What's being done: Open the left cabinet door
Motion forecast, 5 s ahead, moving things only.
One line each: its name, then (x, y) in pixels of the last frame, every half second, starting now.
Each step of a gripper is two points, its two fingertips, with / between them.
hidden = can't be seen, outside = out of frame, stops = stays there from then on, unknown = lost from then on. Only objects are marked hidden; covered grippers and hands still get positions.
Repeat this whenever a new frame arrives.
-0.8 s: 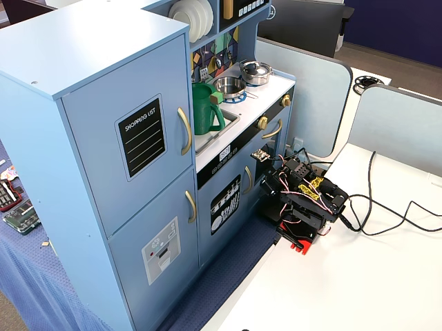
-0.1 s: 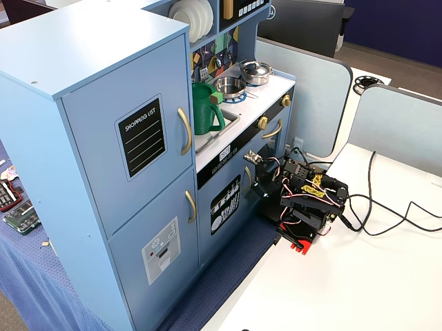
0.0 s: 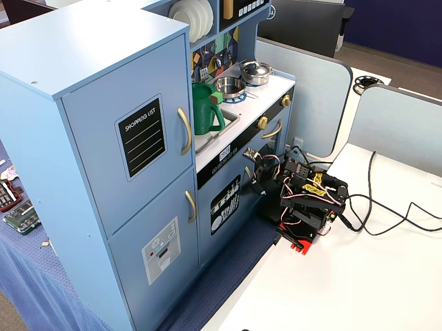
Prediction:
blue cabinet door with shopping list: (135, 132) (135, 132) (135, 132) (135, 132) (148, 138) (150, 139) (154, 144) (162, 153) (164, 161) stops
gripper: (241, 189)/(241, 189) (214, 147)/(214, 149) (198, 134)/(196, 141) (187, 137)/(186, 145) (203, 150)/(205, 155) (219, 136)/(219, 138) (204, 136)/(204, 136) (206, 173)/(206, 173) (199, 174)/(200, 175) (233, 171)/(233, 171) (260, 193)/(260, 193)

